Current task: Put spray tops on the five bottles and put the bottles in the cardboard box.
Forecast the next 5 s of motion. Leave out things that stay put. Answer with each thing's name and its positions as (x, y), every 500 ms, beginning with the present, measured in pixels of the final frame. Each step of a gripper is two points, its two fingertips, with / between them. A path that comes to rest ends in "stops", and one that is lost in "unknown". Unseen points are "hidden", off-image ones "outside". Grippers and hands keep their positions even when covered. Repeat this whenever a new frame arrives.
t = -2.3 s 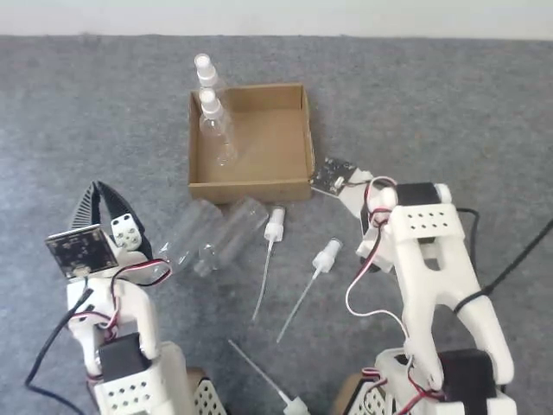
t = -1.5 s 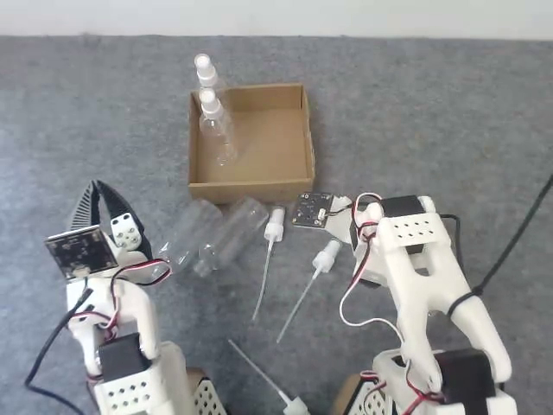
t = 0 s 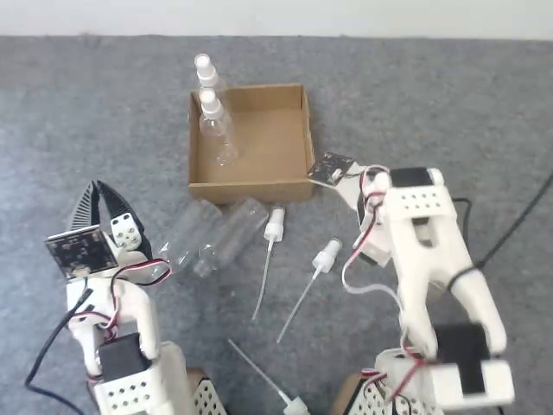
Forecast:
left gripper: (92, 181)/(98, 181) (92, 181)/(98, 181) (92, 181)/(98, 181) (92, 181)/(98, 181) (92, 181)/(98, 181) (92, 181)/(98, 181) (92, 180)/(97, 180) (108, 174)/(114, 174) (145, 165)/(154, 166) (185, 174)/(197, 177) (232, 186)/(245, 192)
right gripper: (371, 265)/(414, 255) (374, 266)/(418, 258) (378, 269)/(423, 262) (375, 266)/(420, 257) (367, 250)/(413, 238) (360, 237)/(407, 222) (352, 233)/(400, 216) (354, 226)/(403, 211) (367, 219)/(416, 207) (389, 211)/(439, 207) (418, 204)/(467, 209)

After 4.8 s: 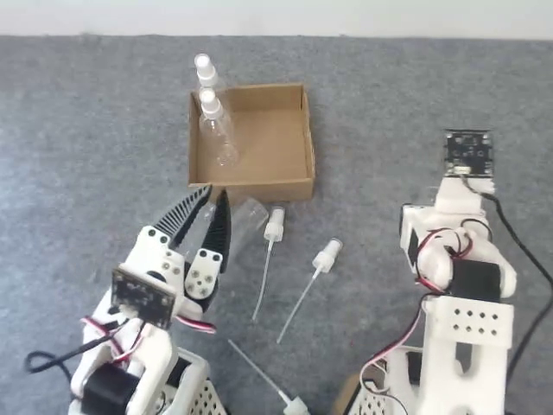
white spray top with tube: (314, 280) (314, 280) (314, 280) (314, 280) (314, 280) (314, 280) (311, 275) (297, 258) (283, 242) stops
left gripper: (211, 185)/(225, 189) (258, 191)/(270, 198) (283, 207)/(295, 215) (305, 227)/(317, 235) (316, 245)/(328, 255) (316, 252)/(329, 262) (318, 254)/(330, 262) (320, 245)/(327, 250) (312, 228)/(317, 232) (295, 210)/(300, 214) (277, 193)/(283, 196)
right gripper: (407, 207)/(457, 208) (430, 203)/(479, 210) (438, 203)/(488, 212) (445, 204)/(494, 214) (449, 205)/(498, 216) (451, 206)/(500, 217) (451, 206)/(500, 217) (451, 206)/(500, 217) (445, 205)/(494, 215) (428, 204)/(478, 211) (412, 203)/(462, 206)

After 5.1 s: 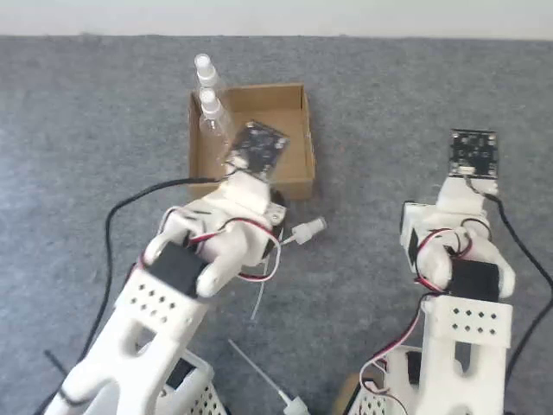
clear plastic bottle: hidden hidden (381, 230) (376, 230) (366, 230) (358, 234) (360, 233) (383, 227) (417, 222) (434, 220) (435, 220)
left gripper: (274, 189)/(279, 192) (242, 179)/(248, 181) (225, 174)/(230, 176) (204, 169)/(209, 171) (173, 162)/(179, 163) (150, 154)/(160, 156) (151, 152)/(161, 154) (194, 159)/(201, 161) (263, 173)/(271, 177) (306, 193)/(318, 201) (308, 210)/(326, 222)
right gripper: (409, 203)/(459, 205) (377, 208)/(427, 202) (358, 214)/(406, 202) (348, 218)/(393, 204) (338, 220)/(382, 206) (330, 225)/(371, 208) (334, 224)/(372, 208) (357, 215)/(397, 204) (396, 207)/(438, 204) (415, 203)/(457, 205) (416, 203)/(458, 205)

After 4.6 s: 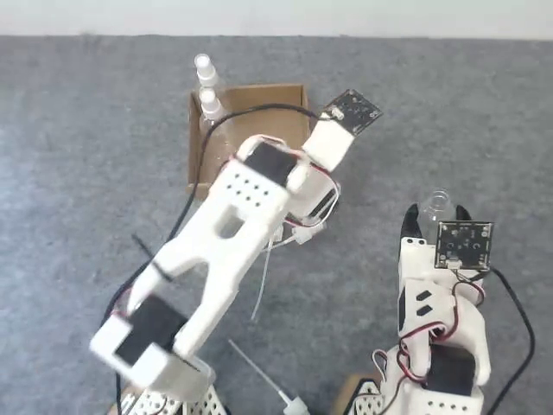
clear plastic bottle: (435, 220) (435, 220) (435, 220) (435, 220) (435, 220) (435, 220) (429, 220) (406, 221) (373, 227) (346, 233) (330, 236)
white spray top with tube: (283, 242) (283, 242) (283, 242) (283, 242) (283, 242) (279, 238) (272, 238) hidden (266, 214) (260, 191) (242, 188)
left gripper: (311, 198)/(324, 207) (307, 213)/(326, 226) (304, 219)/(321, 232) (301, 223)/(315, 236) (301, 223)/(312, 237) (302, 215)/(314, 228) (302, 205)/(314, 218) (299, 188)/(315, 199) (287, 171)/(306, 181) (263, 155)/(288, 165) (240, 156)/(265, 165)
right gripper: (416, 203)/(458, 205) (416, 203)/(458, 205) (416, 203)/(458, 205) (416, 203)/(458, 205) (416, 203)/(458, 205) (416, 203)/(458, 205) (408, 203)/(450, 203) (382, 206)/(423, 200) (348, 215)/(387, 203) (320, 226)/(357, 208) (305, 230)/(340, 210)

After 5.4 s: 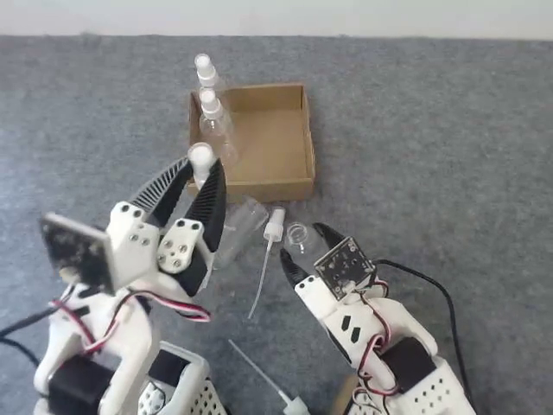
clear plastic bottle: (308, 250) (293, 246) (292, 245) (292, 244) (292, 244) (292, 244) (292, 244) (294, 242) (299, 241) stops
white spray top with tube: (209, 182) (200, 192) (213, 196) (225, 201) (234, 205) (245, 210) (260, 213) (274, 215) (283, 218) (289, 219) (291, 219)
left gripper: (192, 156)/(219, 159) (170, 171)/(203, 174) (185, 177)/(218, 183) (198, 183)/(232, 191) (209, 186)/(241, 194) (222, 189)/(253, 198) (240, 192)/(269, 202) (256, 194)/(283, 204) (267, 197)/(291, 206) (274, 197)/(297, 207) (276, 196)/(299, 206)
right gripper: (283, 248)/(314, 223) (265, 246)/(297, 217) (264, 243)/(295, 215) (264, 241)/(294, 213) (264, 241)/(294, 213) (264, 241)/(294, 213) (264, 242)/(293, 213) (267, 242)/(296, 211) (273, 243)/(301, 210) stops

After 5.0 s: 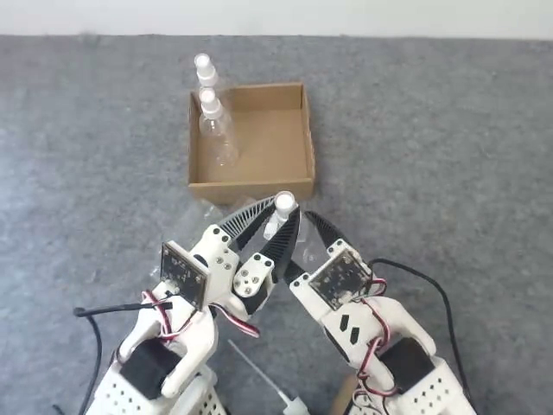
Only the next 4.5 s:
clear plastic bottle: (302, 242) (303, 235) (314, 227) (334, 216) (333, 208) (330, 210) (327, 210) (319, 209) (308, 206) (307, 206)
white spray top with tube: (291, 219) (291, 215) (305, 205) (331, 192) (348, 185) (346, 187) (345, 187) (343, 192) (340, 203) (338, 206)
left gripper: (276, 196)/(299, 206) (274, 194)/(298, 204) (276, 199)/(303, 216) (276, 206)/(313, 233) (273, 203)/(314, 227) (264, 206)/(303, 227) (270, 211)/(309, 238) (272, 212)/(312, 244) (263, 202)/(305, 233) (234, 195)/(278, 214)
right gripper: (276, 244)/(304, 211) (276, 236)/(305, 201) (286, 222)/(318, 191) (304, 200)/(345, 182) (323, 187)/(363, 180) (321, 188)/(360, 182) (320, 189)/(359, 183) (315, 192)/(356, 188) (308, 198)/(352, 197) (305, 200)/(349, 200)

